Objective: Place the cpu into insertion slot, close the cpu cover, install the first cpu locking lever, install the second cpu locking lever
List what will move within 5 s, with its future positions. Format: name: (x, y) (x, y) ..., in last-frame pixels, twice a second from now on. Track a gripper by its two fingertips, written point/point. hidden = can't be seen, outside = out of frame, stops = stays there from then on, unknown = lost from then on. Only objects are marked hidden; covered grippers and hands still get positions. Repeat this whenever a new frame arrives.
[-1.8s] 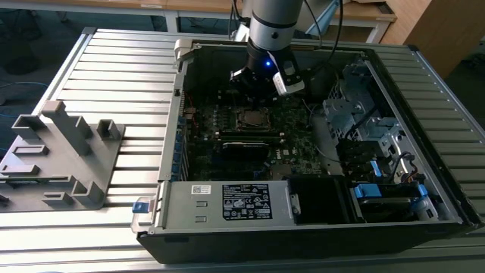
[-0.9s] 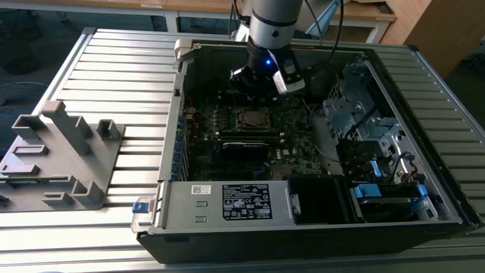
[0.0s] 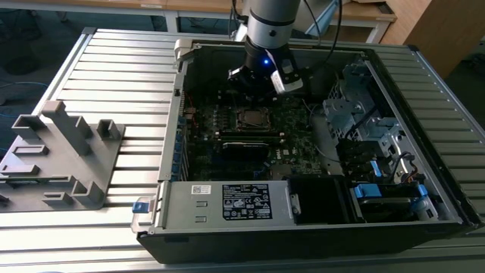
gripper: (256, 108)/(256, 108) (252, 108)/(252, 108) (251, 108)/(251, 108) (251, 106)/(251, 106) (251, 106)/(251, 106) (247, 106)/(247, 106) (241, 106)/(241, 106) (237, 106)/(237, 106) (237, 104)/(237, 104) (235, 103)/(235, 103) (232, 104)/(231, 104)

